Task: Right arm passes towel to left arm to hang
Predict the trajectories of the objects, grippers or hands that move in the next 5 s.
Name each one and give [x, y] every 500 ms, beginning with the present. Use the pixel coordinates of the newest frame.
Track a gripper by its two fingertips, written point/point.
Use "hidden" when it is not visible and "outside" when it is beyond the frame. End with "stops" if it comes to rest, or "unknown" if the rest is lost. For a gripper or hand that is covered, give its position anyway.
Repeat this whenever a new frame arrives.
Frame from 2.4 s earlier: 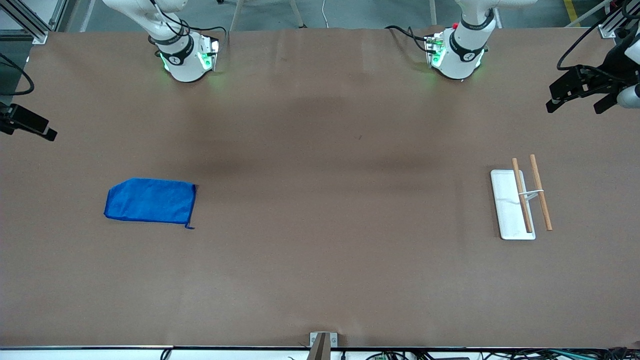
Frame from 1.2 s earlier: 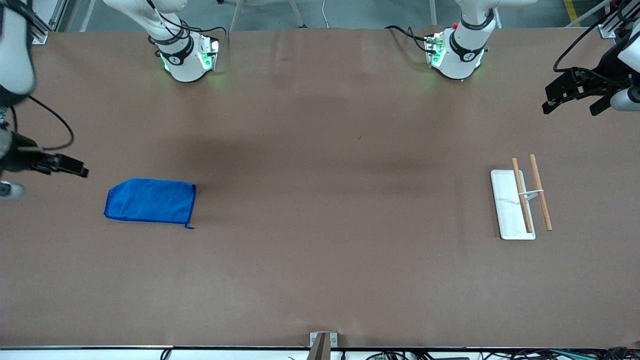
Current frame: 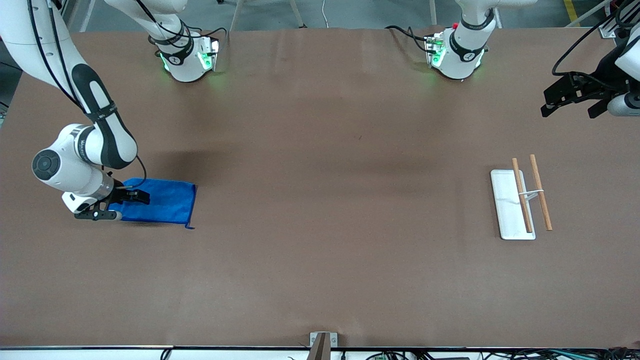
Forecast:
blue towel: [151, 201] [152, 201] [152, 202] [147, 197] [205, 175] [270, 151] [328, 129] [363, 110] [375, 103] stops
robot's left gripper: [544, 114]/[587, 115] [545, 114]/[588, 115] [544, 114]/[587, 115] [536, 113]/[579, 115] [524, 112]/[567, 116] [488, 107]/[524, 115] [434, 112]/[456, 126] [400, 119]/[413, 132] [386, 116]/[390, 128] [389, 112]/[388, 123] [399, 111]/[395, 121]
robot's right gripper: [120, 201]/[145, 201] [126, 201]/[150, 202] [135, 203]/[144, 203] [130, 195]/[131, 195] [156, 178]/[158, 178] [269, 148]/[271, 148] [331, 126]/[332, 126] [360, 111]/[361, 111] [377, 103]/[377, 103] stops

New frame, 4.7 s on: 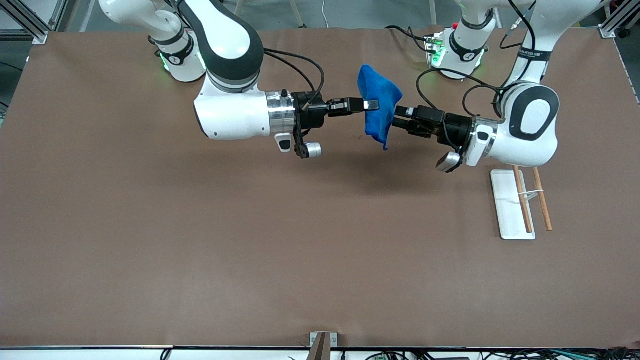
blue towel: [380, 103] [380, 104] [375, 103] [374, 103] [380, 106] [392, 118] [411, 136] [453, 162] [496, 180] [520, 185] [538, 187]
robot's left gripper: [396, 110]/[393, 121] [396, 109]/[391, 119] [386, 104]/[380, 114] [382, 106]/[380, 110] [387, 106]/[387, 107] [392, 108]/[392, 108] [417, 119]/[417, 119] [465, 141]/[465, 141] [514, 160]/[515, 160] [554, 174]/[555, 175] [582, 171]/[583, 172]
robot's right gripper: [378, 104]/[379, 104] [379, 104]/[380, 104] [380, 104]/[381, 104] [380, 104]/[381, 104] [380, 104]/[381, 104] [377, 105]/[383, 104] [315, 152]/[338, 148] [227, 198]/[256, 197] [119, 208]/[152, 214] [49, 170]/[83, 179] [3, 111]/[44, 119]

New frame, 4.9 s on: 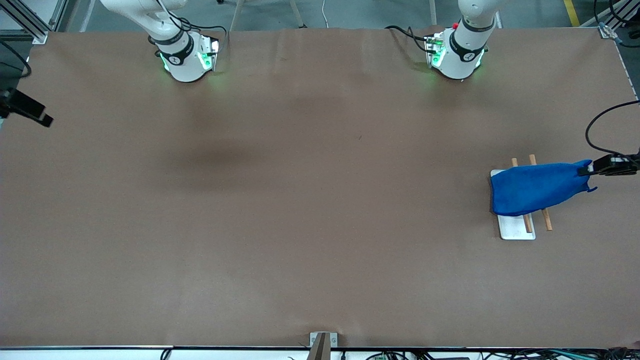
blue towel: [537, 187] [542, 186] [536, 186] [521, 189] stops
robot's left gripper: [579, 173]/[579, 173] [590, 171]/[590, 171] [584, 172]/[587, 173] [595, 168]/[614, 173] [617, 177]/outside [587, 172]/[628, 183] [572, 136]/[619, 146] [561, 104]/[608, 113] [556, 112]/[603, 118] [547, 117]/[593, 121] [541, 126]/[585, 129]
robot's right gripper: [10, 115]/[49, 123] outside/[32, 122] outside/[35, 126] outside/[34, 126] outside/[32, 130] stops

